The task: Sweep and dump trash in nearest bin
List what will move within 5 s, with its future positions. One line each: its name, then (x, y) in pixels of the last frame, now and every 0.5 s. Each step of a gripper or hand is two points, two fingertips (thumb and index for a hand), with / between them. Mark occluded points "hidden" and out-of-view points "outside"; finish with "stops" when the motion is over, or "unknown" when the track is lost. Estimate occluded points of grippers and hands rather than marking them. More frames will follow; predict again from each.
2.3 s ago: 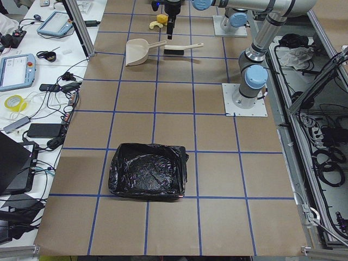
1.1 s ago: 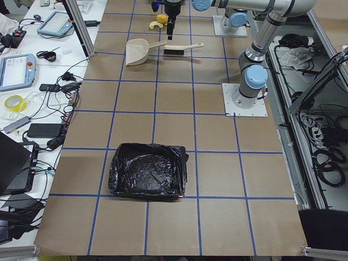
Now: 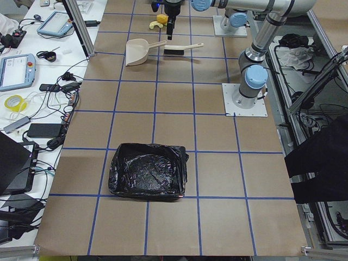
beige dustpan: (140, 51) (140, 51) (140, 51) (140, 51) (140, 51) (140, 51) (140, 51) (140, 51) (140, 51) (139, 51) (141, 38)
robot's left gripper: (170, 40)/(172, 30) (170, 41)/(173, 31) (177, 42)/(180, 31) (186, 43)/(188, 33) (193, 47)/(194, 37) (195, 49)/(196, 41) (197, 51)/(198, 44) (198, 50)/(199, 47) stops
robot's right gripper: outside outside outside outside (147, 15)/(147, 8) (149, 38)/(149, 31) (154, 46)/(153, 39) (156, 49)/(155, 42) (158, 50)/(157, 44) (158, 49)/(157, 45) (157, 45)/(157, 42)

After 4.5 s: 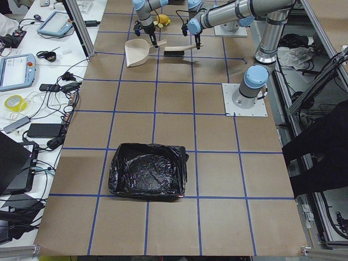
beige dustpan: (139, 51) (141, 37) (144, 23) (146, 9) (154, 3) (157, 3) (157, 6) (157, 8) stops
beige brush with black bristles: (179, 50) (175, 49) (171, 48) (168, 46) (165, 42) (164, 38) (164, 35) (164, 32) (164, 30) (164, 28) (164, 25)
human hand: outside outside outside outside outside outside outside (318, 192)/(323, 193) (315, 225)/(321, 232) outside outside
robot's left gripper: (199, 50)/(199, 47) (199, 51)/(199, 48) (196, 51)/(195, 48) (188, 42)/(186, 40) (183, 36)/(181, 34) (182, 32)/(180, 29) (181, 29)/(179, 26) (181, 26)/(179, 24) stops
robot's right gripper: (158, 49)/(157, 46) (157, 44)/(157, 41) (158, 23)/(156, 20) outside outside outside outside outside stops

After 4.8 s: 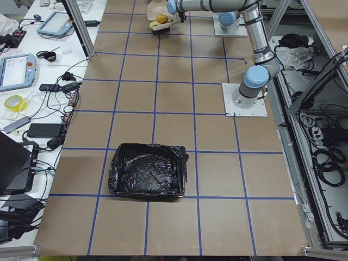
beige brush with black bristles: (164, 27) (164, 22) (163, 18) (163, 15) (162, 17) (162, 19) (162, 22) (162, 23) (161, 24) (159, 23) (157, 20)
robot's left gripper: (183, 24)/(181, 21) (178, 24)/(178, 22) (178, 20)/(177, 17) (181, 14)/(180, 11) (183, 12)/(182, 9) (180, 18)/(179, 15) (180, 18)/(178, 16) (178, 18)/(176, 16) (177, 19)/(175, 17) (177, 20)/(175, 18) (174, 21)/(174, 18)

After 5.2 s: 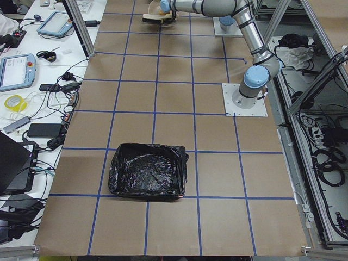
beige brush with black bristles: (157, 18) (159, 15) (161, 12) (162, 15) (162, 18) (164, 20) (170, 22) (170, 23) (167, 23) (161, 25) (164, 31)
round orange-yellow toy food: (164, 13) hidden hidden hidden hidden (170, 10) (170, 9) hidden hidden hidden hidden
robot's left gripper: (174, 21)/(174, 18) (178, 18)/(178, 16) (179, 16)/(179, 13) (179, 14)/(179, 11) (179, 14)/(178, 11) (182, 15)/(181, 13) (186, 16)/(184, 14) (189, 15)/(187, 13) (188, 17)/(186, 14) (181, 22)/(180, 20) (182, 31)/(182, 29)

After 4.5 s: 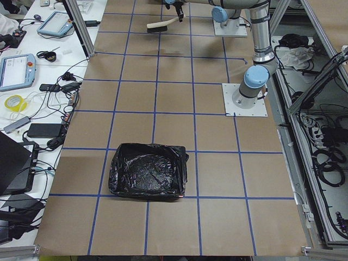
beige brush with black bristles: (161, 26) (165, 32) (168, 38) (172, 43) (175, 46) (177, 49) stops
robot's left gripper: (181, 23)/(180, 21) (183, 32)/(182, 29) (189, 38)/(189, 36) (192, 44)/(192, 41) (195, 48)/(195, 46) (197, 49)/(197, 46) (198, 50)/(198, 48) stops

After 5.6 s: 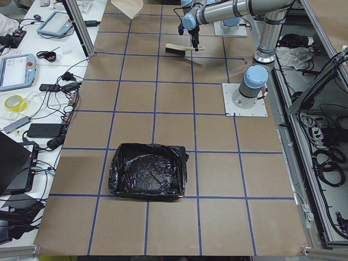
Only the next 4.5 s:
beige dustpan: (128, 5) (125, 11) (125, 13) (125, 16) (125, 16) stops
robot's right gripper: outside (143, 7)/(141, 5) (144, 13)/(143, 10) (144, 14)/(143, 11) stops

